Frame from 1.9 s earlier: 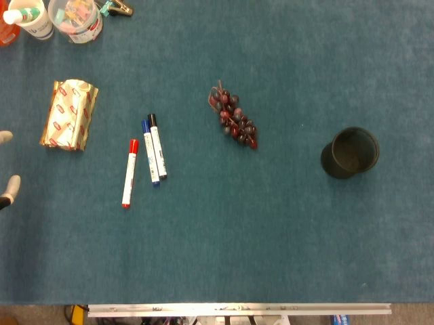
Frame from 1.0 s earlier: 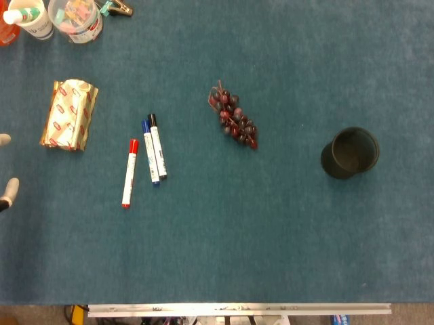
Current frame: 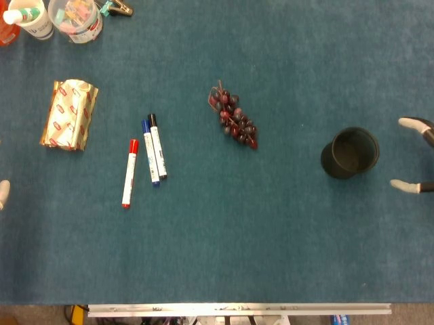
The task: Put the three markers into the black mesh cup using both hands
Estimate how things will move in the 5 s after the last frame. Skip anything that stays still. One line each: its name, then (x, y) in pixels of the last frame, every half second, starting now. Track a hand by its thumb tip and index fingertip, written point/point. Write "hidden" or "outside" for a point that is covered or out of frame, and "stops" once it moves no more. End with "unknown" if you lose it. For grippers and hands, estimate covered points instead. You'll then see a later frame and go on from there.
black mesh cup: (349, 153) (349, 153) (347, 152) (340, 153) (335, 143) (347, 129) (371, 115) (398, 103) (395, 109) (397, 108) (402, 107)
left robot hand: (6, 181)/(0, 142) (5, 181)/(0, 142) (1, 181)/(0, 142) (0, 181)/(0, 142) (0, 182)/(0, 142) (7, 177)/(7, 140) (40, 175)/(47, 147) (78, 178)/(91, 162) (94, 196)/(104, 188) (111, 200)/(122, 194) (120, 200)/(133, 194)
right robot hand: (391, 183)/(399, 121) (368, 179)/(373, 120) (347, 176)/(349, 117) (335, 178)/(336, 118) (330, 168)/(330, 118) (340, 156)/(343, 101) (362, 143)/(370, 84) (387, 134)/(400, 69) (383, 140)/(395, 75) (385, 139)/(397, 74) (389, 137)/(403, 74)

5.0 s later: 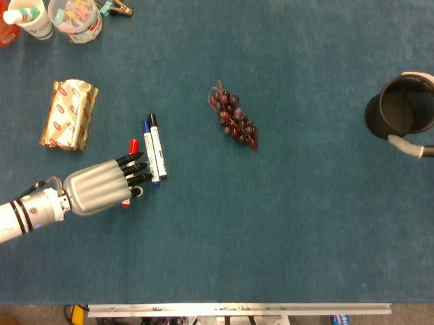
black mesh cup: (402, 107) (409, 106) (412, 105) (411, 105) (412, 104) (415, 104) (417, 103) (419, 102) (420, 101) (418, 102) (404, 107)
red marker: (130, 174) (130, 174) (130, 174) (130, 174) (130, 174) (130, 174) (128, 174) (126, 174) (125, 175) (127, 178) (137, 180)
black marker: (157, 146) (157, 146) (158, 146) (158, 146) (158, 146) (159, 146) (160, 146) (161, 145) (162, 145) (166, 144) (167, 144)
left robot hand: (120, 200)/(133, 194) (126, 199)/(141, 195) (126, 198)/(141, 194) (123, 197)/(138, 193) (125, 198)/(138, 196) (127, 198)/(138, 197) (127, 199)/(136, 198) (127, 201)/(135, 199) (128, 203)/(135, 199) (131, 205)/(137, 200) (141, 206)/(147, 199)
right robot hand: (389, 137)/(403, 74) (395, 136)/(410, 73) (398, 136)/(414, 71) (397, 135)/(413, 71) (398, 135)/(414, 70) (401, 135)/(417, 70) (402, 134)/(419, 69) (404, 133)/(422, 68) (405, 132)/(424, 67) (404, 133)/(422, 68) (391, 138)/(405, 73)

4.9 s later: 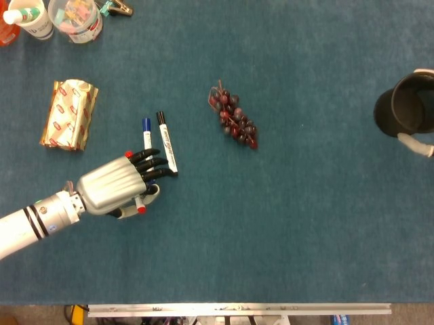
black mesh cup: (412, 105) (372, 114) (322, 123) (276, 130) (248, 134) (223, 136) (205, 139) (197, 140) (216, 133) (288, 107) (325, 103)
red marker: (135, 182) (147, 169) (148, 155) (151, 144) (168, 147) (186, 149) (196, 150) (203, 150) (220, 144) (289, 119) (324, 117)
left robot hand: (139, 209)/(144, 202) (151, 195)/(156, 186) (151, 181)/(154, 170) (155, 170)/(156, 157) (173, 171)/(172, 158) (189, 172)/(188, 158) (200, 173)/(198, 158) (207, 173)/(205, 158) (194, 173)/(218, 112) (141, 162)/(159, 127) (127, 171)/(143, 152)
right robot hand: (399, 136)/(415, 71) (361, 145)/(367, 82) (318, 152)/(313, 94) (279, 159)/(265, 104) (253, 161)/(237, 108) (228, 163)/(214, 110) (211, 166)/(198, 111) (204, 169)/(190, 112) (221, 162)/(207, 106) (286, 139)/(277, 78) (320, 136)/(314, 72)

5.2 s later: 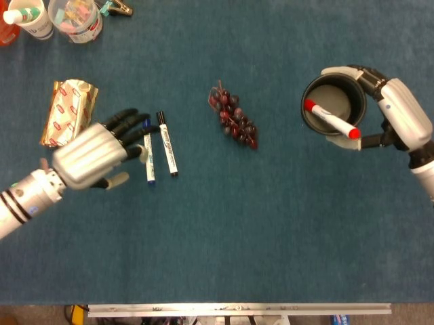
black mesh cup: (333, 104) (340, 107) (343, 106) (344, 105) (343, 104) (345, 102) (346, 100) (348, 99) (344, 100) (330, 105) (303, 115)
red marker: (331, 119) (338, 121) (340, 121) (340, 120) (339, 119) (342, 117) (342, 115) (343, 114) (340, 115) (326, 119) (301, 129)
blue marker: (149, 151) (149, 151) (149, 151) (149, 151) (149, 151) (149, 151) (147, 151) (145, 152) (146, 153) (147, 146) (144, 131)
left robot hand: (128, 176)/(143, 161) (143, 175)/(160, 165) (146, 176)/(159, 168) (147, 176)/(157, 169) (143, 177)/(154, 170) (146, 177)/(156, 172) (147, 177)/(155, 172) (148, 177)/(155, 172) (151, 177)/(157, 172) (153, 169)/(158, 161) (150, 152)/(153, 142)
right robot hand: (327, 137)/(322, 72) (333, 139)/(329, 74) (336, 138)/(332, 74) (336, 138)/(334, 73) (336, 136)/(334, 72) (337, 134)/(336, 71) (338, 133)/(337, 69) (339, 132)/(338, 68) (336, 132)/(335, 69) (323, 136)/(320, 74) (299, 146)/(292, 86)

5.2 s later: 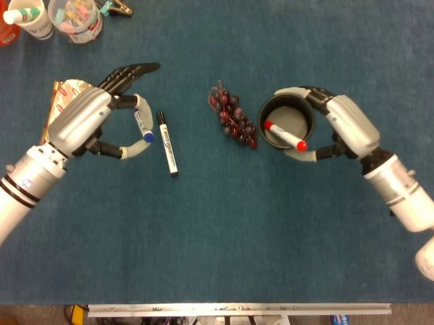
black mesh cup: (287, 121) (251, 126) (221, 127) (202, 127) (200, 126) (218, 123) (266, 120) (304, 119) (317, 120) (320, 118) (323, 115)
red marker: (285, 135) (251, 139) (221, 141) (201, 140) (199, 139) (214, 137) (260, 135) (298, 135) (312, 136) (315, 135) (317, 131)
blue marker: (141, 123) (151, 119) (173, 124) (190, 127) (201, 131) (222, 136) (267, 132) (305, 134) (324, 140) (326, 138) (329, 134)
left robot hand: (147, 142)/(149, 131) (154, 133)/(153, 119) (174, 135)/(174, 120) (191, 138)/(190, 122) (192, 141)/(199, 107) (177, 142)/(195, 88) (144, 135)/(161, 89) (142, 149)/(160, 119) (156, 167)/(175, 151) (161, 170)/(179, 160) (166, 172)/(179, 165)
right robot hand: (285, 152)/(275, 93) (254, 155)/(241, 100) (224, 156)/(210, 102) (205, 156)/(191, 101) (205, 155)/(191, 100) (222, 153)/(207, 97) (268, 151)/(254, 92) (300, 151)/(290, 88) (312, 152)/(304, 88) (314, 151)/(307, 87) (317, 147)/(311, 83)

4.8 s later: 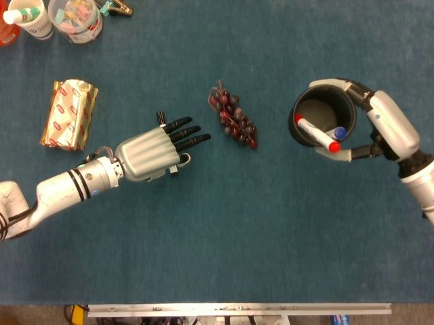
black mesh cup: (322, 116) (324, 113) (325, 113) (327, 112) (331, 109) (323, 106) (299, 119) (265, 133) (240, 133) (222, 131) (210, 134)
red marker: (316, 132) (319, 129) (319, 129) (321, 128) (325, 126) (318, 122) (293, 133) (260, 146) (235, 146) (215, 145) (203, 147)
blue marker: (328, 135) (330, 133) (331, 132) (333, 131) (337, 128) (330, 126) (307, 135) (272, 144) (244, 144) (223, 142) (212, 144)
black marker: (167, 144) (167, 143) (165, 142) (163, 144) (164, 146) (165, 140) (145, 111) (148, 103) (167, 110) (193, 122) (212, 127)
left robot hand: (165, 172)/(179, 165) (166, 171)/(177, 165) (164, 171)/(173, 166) (165, 172)/(172, 167) (169, 173)/(176, 168) (170, 163)/(176, 155) (154, 132)/(156, 121) (153, 118)/(153, 106) (170, 120)/(169, 106) (194, 132)/(194, 117) (213, 135)/(213, 120)
right robot hand: (316, 149)/(310, 85) (318, 146)/(313, 82) (318, 145)/(314, 82) (320, 144)/(317, 80) (323, 141)/(321, 77) (316, 139)/(313, 74) (294, 150)/(286, 89) (265, 162)/(252, 105) (243, 161)/(229, 107) (226, 159)/(212, 105) (214, 162)/(202, 108)

